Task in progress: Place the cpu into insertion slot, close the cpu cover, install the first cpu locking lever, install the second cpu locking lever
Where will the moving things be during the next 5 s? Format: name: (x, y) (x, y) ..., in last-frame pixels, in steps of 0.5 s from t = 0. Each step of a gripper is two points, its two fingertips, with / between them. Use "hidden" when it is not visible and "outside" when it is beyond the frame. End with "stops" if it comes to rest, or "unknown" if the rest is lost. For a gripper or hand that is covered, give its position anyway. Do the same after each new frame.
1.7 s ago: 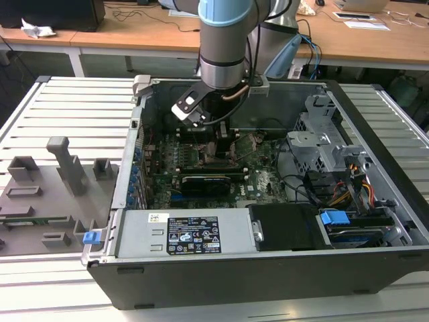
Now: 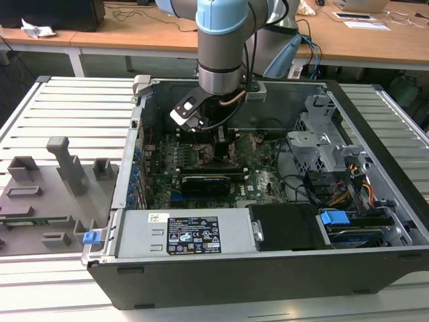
gripper: (219, 162)/(217, 148) (219, 163)/(216, 150) (219, 164)/(216, 150) (219, 164)/(216, 148) (219, 163)/(216, 148) (219, 162)/(216, 147) (218, 156)/(218, 153) (218, 154)/(218, 154) (218, 152)/(218, 152) stops

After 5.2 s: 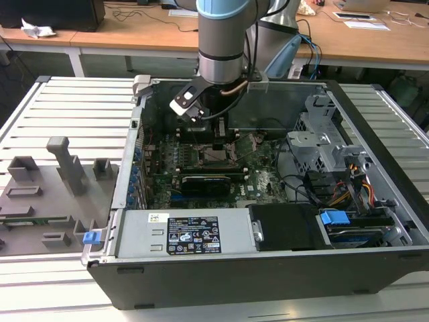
gripper: (218, 150)/(218, 149) (219, 147)/(218, 147) (219, 146)/(219, 146) (219, 145)/(219, 145) (219, 144)/(219, 144) (219, 144)/(219, 144) (219, 143)/(219, 143) (220, 143)/(220, 143) (222, 143)/(222, 143) stops

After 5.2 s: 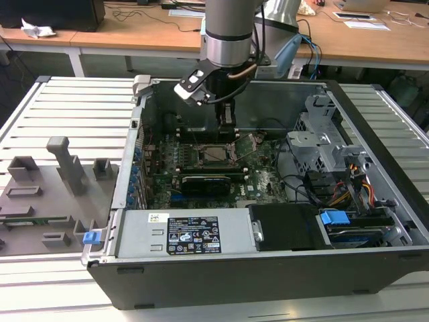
gripper: (224, 140)/(224, 140) (230, 140)/(230, 140) (235, 140)/(235, 140) (239, 140)/(239, 140) (242, 140)/(242, 140) (243, 140)/(243, 140) (249, 140)/(249, 140) (254, 140)/(254, 140) (258, 140)/(258, 140) (263, 141)/(263, 140) (263, 144)/(263, 144)

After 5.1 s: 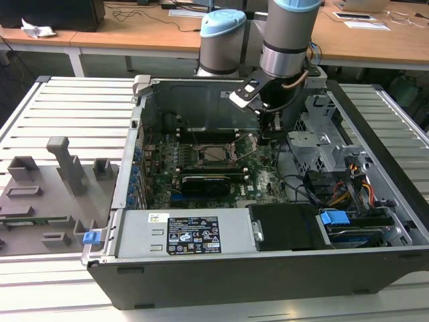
metal cpu socket cover: (243, 147) (243, 147) (242, 146) (240, 145) (239, 144) (238, 144) (238, 144) stops
gripper: (263, 145)/(263, 145) (260, 144)/(260, 144) (257, 144)/(257, 144) (254, 145)/(254, 144) (253, 145)/(253, 144) (251, 145)/(251, 144) (250, 145)/(250, 144) (249, 145)/(249, 144) stops

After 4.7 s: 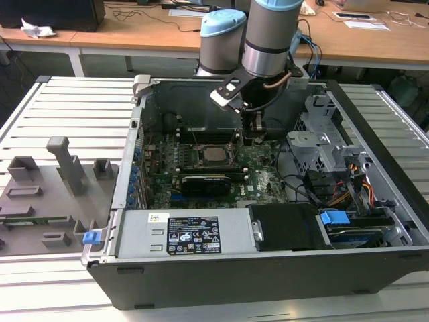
metal cpu socket cover: (235, 143) (235, 142) (234, 142) (233, 142) (233, 142) (233, 142) (233, 142) (232, 142) (231, 142) (229, 143) (224, 147)
gripper: (246, 145)/(246, 145) (245, 145)/(245, 145) (244, 145)/(244, 145) (243, 145)/(243, 145) (243, 145)/(243, 145) (242, 145)/(242, 145) (241, 145)/(241, 145) (241, 145)/(241, 145) (240, 145)/(240, 145) (239, 145)/(239, 145) (236, 145)/(236, 145)

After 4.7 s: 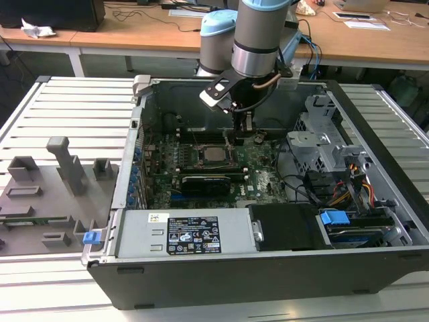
metal cpu socket cover: (229, 143) (221, 149) (216, 154) stops
gripper: (238, 145)/(238, 145) (234, 146)/(234, 146) (231, 147)/(230, 147) (226, 148)/(225, 147) (222, 148)/(222, 148) (220, 148)/(220, 148) (218, 148)/(218, 148) (217, 148)/(217, 148) (217, 146)/(217, 146) (218, 140)/(218, 140) (219, 130)/(219, 130)

